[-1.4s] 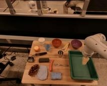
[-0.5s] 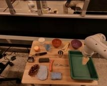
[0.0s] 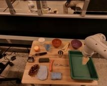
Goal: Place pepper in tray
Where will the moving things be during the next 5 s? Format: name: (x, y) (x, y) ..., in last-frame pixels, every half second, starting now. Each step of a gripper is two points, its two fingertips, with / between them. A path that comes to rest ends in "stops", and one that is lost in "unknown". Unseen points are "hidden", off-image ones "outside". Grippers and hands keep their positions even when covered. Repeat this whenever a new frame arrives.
robot's right gripper: (84, 63)/(81, 51) (84, 63)/(81, 51) (84, 63)/(80, 51) (84, 63)/(80, 51) (84, 63)/(79, 51) (83, 63)/(77, 50) (82, 64)/(74, 52) (79, 65)/(70, 54) (73, 65)/(63, 55) (69, 66)/(59, 57) (69, 66)/(59, 57)

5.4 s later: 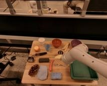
robot's right gripper: (66, 66)/(55, 59) (60, 65)/(49, 60) (58, 66)/(46, 63) (58, 67)/(46, 63) (56, 67)/(44, 64) (52, 67)/(40, 66) (52, 68)/(41, 67) (53, 68)/(42, 67) (54, 69)/(43, 67) (54, 69)/(43, 67) (53, 69)/(45, 68)

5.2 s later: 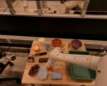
long red pepper: (51, 65) (51, 65) (51, 65) (51, 65) (53, 63) (58, 61) (64, 59) (70, 58) (75, 59) (77, 60) (79, 59)
robot's right gripper: (53, 69)/(45, 68) (53, 69)/(45, 68) (50, 68)/(48, 68) (50, 68)/(48, 68) (51, 65)/(49, 65) (58, 63)/(56, 63) (64, 60)/(62, 59) (70, 60)/(68, 59) (74, 61)/(72, 60) (76, 62)/(75, 60) (78, 61)/(76, 60)

